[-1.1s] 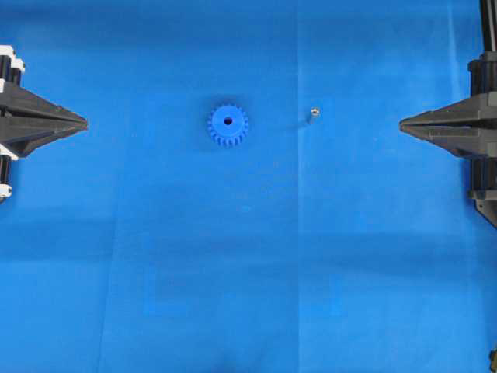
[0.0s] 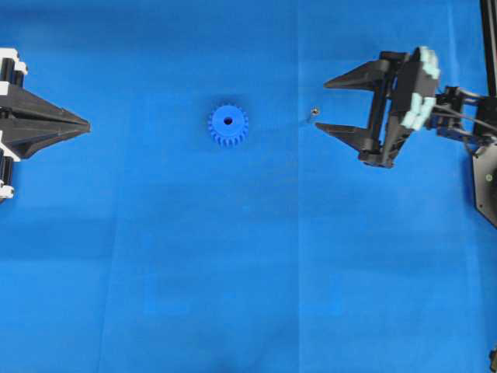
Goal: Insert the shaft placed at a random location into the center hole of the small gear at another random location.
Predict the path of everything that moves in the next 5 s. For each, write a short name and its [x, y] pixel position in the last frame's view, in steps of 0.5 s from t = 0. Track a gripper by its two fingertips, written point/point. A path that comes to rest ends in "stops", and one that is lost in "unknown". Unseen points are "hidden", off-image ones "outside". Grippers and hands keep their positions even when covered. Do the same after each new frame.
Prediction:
small metal shaft: [313, 115] [313, 115] [313, 115] [313, 114] [320, 105] [304, 102] [250, 108] [225, 111] [226, 117] [226, 117] [227, 104]
robot's right gripper: [309, 116]/[319, 77] [298, 121]/[309, 88] [299, 112]/[305, 95] [300, 106]/[302, 101] [306, 97]/[308, 92] [290, 93]/[291, 88] [227, 100]/[228, 95] [207, 102]/[208, 97] [208, 109]/[209, 105] [208, 108]/[210, 103] [209, 94]/[210, 89]

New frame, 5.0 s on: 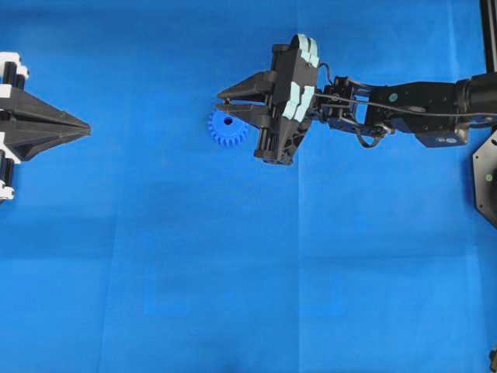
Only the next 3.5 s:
small metal shaft: [227, 104] [228, 110] [228, 114] [228, 117] [228, 119] stops
robot's right gripper: [209, 94]/[210, 89] [210, 104]/[211, 99] [210, 105]/[211, 100] [210, 110]/[212, 105] [211, 111]/[213, 106] [212, 112]/[214, 107] [208, 124]/[218, 94] [211, 120]/[223, 81]

